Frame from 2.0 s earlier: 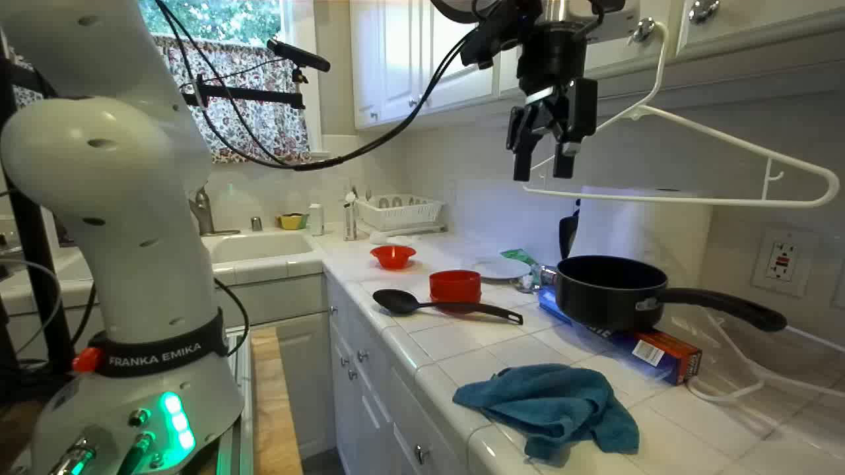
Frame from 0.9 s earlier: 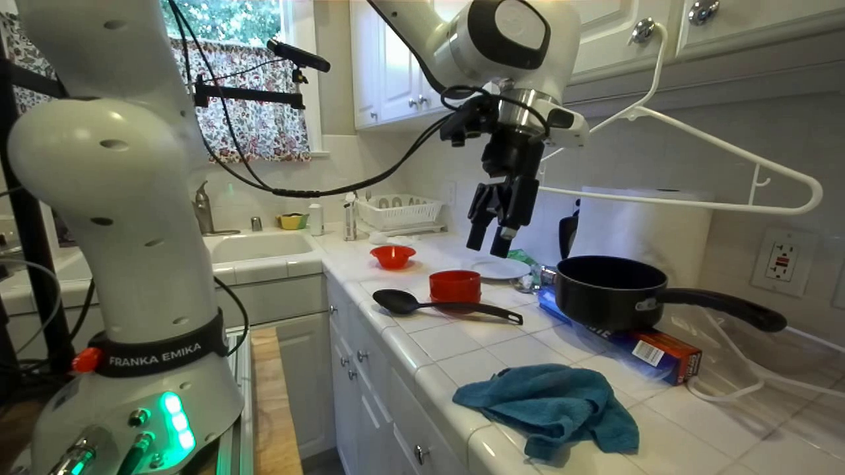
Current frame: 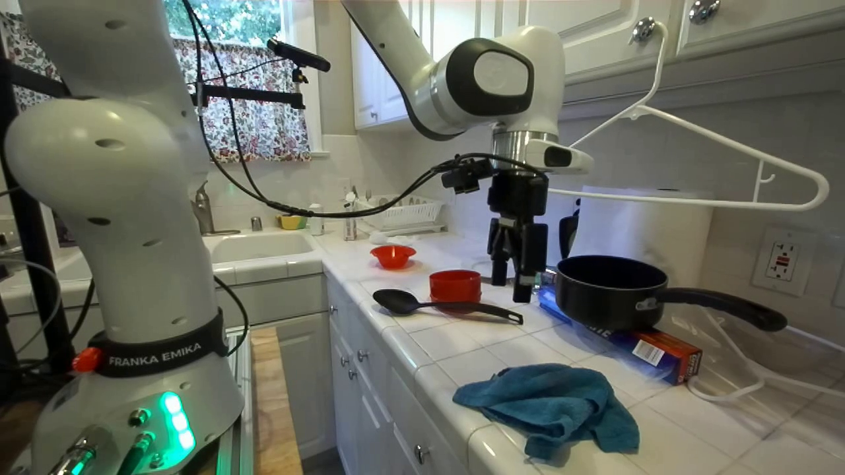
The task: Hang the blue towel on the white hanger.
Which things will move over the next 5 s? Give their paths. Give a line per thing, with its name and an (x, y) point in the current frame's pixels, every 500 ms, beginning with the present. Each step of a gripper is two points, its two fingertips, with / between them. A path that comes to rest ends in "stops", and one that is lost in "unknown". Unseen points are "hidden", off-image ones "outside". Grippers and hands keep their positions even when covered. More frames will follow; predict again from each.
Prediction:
blue towel: (552, 408) (552, 408) (552, 408) (552, 408) (552, 408) (552, 408) (552, 408) (554, 408) (570, 408) (578, 406) (586, 393)
gripper: (521, 302)/(500, 287) (536, 322)/(515, 310) (549, 358)/(530, 336) (531, 381)/(513, 351) (524, 391)/(505, 360) (512, 393)/(492, 363) (494, 396)/(478, 372) (496, 399)/(489, 391) (519, 395)/(517, 393) (567, 360)/(564, 359) (588, 315)/(586, 315)

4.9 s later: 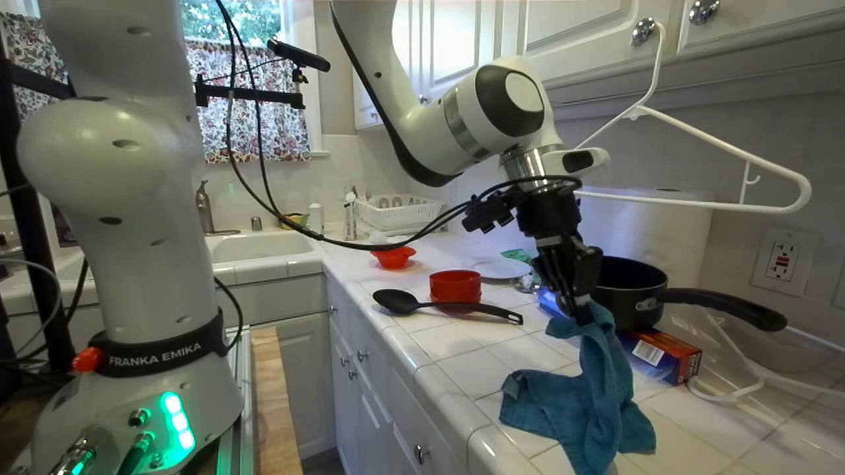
blue towel: (585, 396) (593, 370) (613, 319) (631, 279) (643, 246) (651, 229) (653, 229) (653, 230) (653, 235) (654, 240) (655, 245)
gripper: (585, 321)/(582, 321) (609, 272)/(606, 272) (627, 221)/(624, 222) (641, 180)/(638, 182) (653, 144)/(649, 146) (664, 121)/(661, 123) (668, 129)/(665, 131) (671, 137)/(668, 140) (672, 144)/(668, 146) (679, 149)/(676, 151) (675, 166)/(671, 168)

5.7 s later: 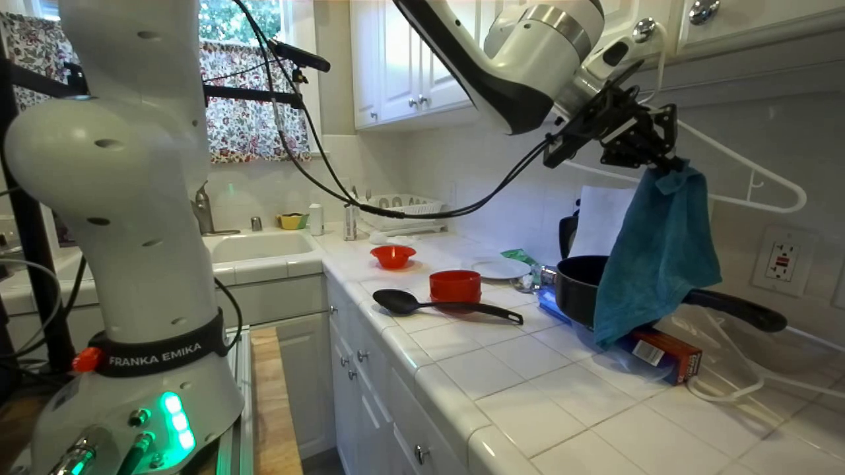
blue towel: (656, 252) (648, 245) (640, 239) (640, 232) (653, 225) (660, 223) (658, 240) (658, 251) (660, 255) stops
white plastic hanger: (667, 149) (667, 148) (668, 148) (679, 147) (703, 142) (703, 143) (696, 148) stops
gripper: (677, 168)/(674, 170) (664, 163)/(661, 164) (654, 144)/(651, 146) (656, 135)/(654, 138) (682, 125)/(680, 128) (689, 124)/(687, 127) (689, 152)/(686, 155) (700, 169)/(697, 171) (704, 186)/(701, 188) (713, 186)/(708, 189) (728, 173)/(698, 196)

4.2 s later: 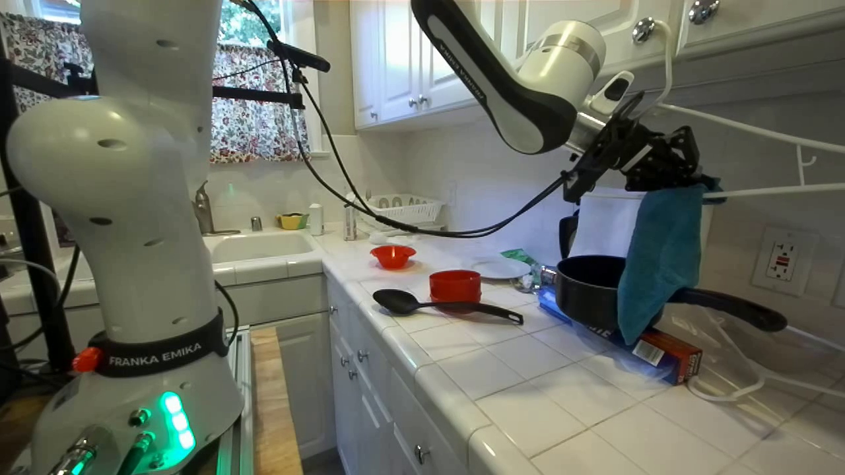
blue towel: (661, 256) (661, 257) (654, 259) (649, 259) (649, 256) (651, 251) (651, 251) (648, 253) (645, 253) stops
white plastic hanger: (700, 149) (699, 149) (688, 151) (683, 151) (688, 148) (689, 148) (689, 148) (684, 149) (677, 151) (668, 154) (664, 156)
gripper: (707, 186)/(704, 188) (721, 181)/(706, 192) (731, 169)/(690, 199) (725, 169)/(679, 199) (712, 178)/(692, 190) (709, 166)/(707, 167) (708, 167)/(702, 173) (711, 149)/(694, 172) (702, 147)/(680, 176) (691, 149)/(669, 177) (677, 148)/(654, 177)

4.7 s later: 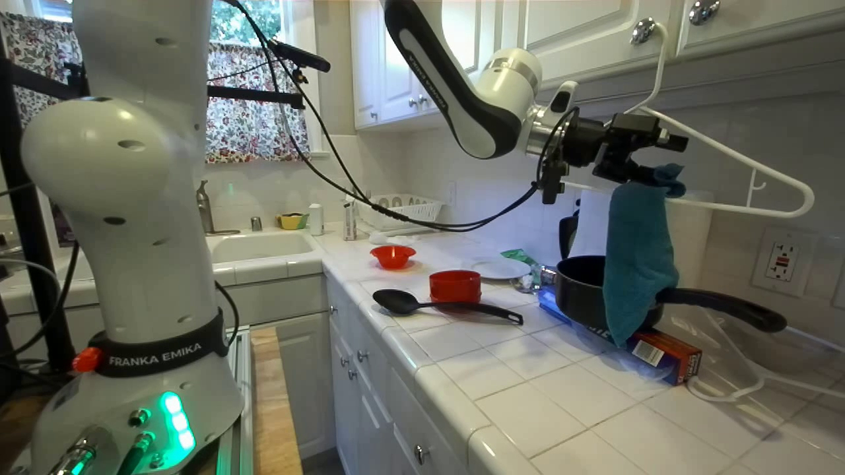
gripper: (683, 145)/(661, 174) (675, 154)/(651, 182) (661, 160)/(629, 185) (656, 147)/(622, 174) (635, 176)/(597, 198) (626, 204)/(584, 222) (633, 231)/(589, 248) (647, 254)/(615, 264) (640, 267)/(634, 269) (638, 255)/(636, 255) (637, 244)/(635, 245)

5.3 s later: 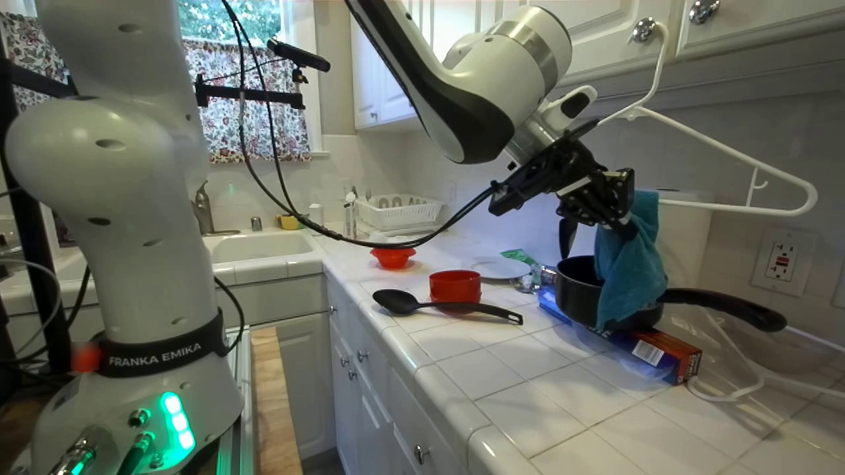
blue towel: (630, 259) (629, 238) (639, 214) (640, 216) (638, 219) (631, 222) (623, 237) (625, 261) stops
gripper: (631, 235)/(629, 236) (630, 202)/(628, 203) (646, 154)/(644, 155) (651, 160)/(648, 161) (663, 165)/(653, 170) (679, 155)/(642, 174) (682, 139)/(633, 169) (669, 147)/(621, 177) (630, 160)/(584, 184) (572, 175)/(530, 186) (529, 164)/(495, 176)

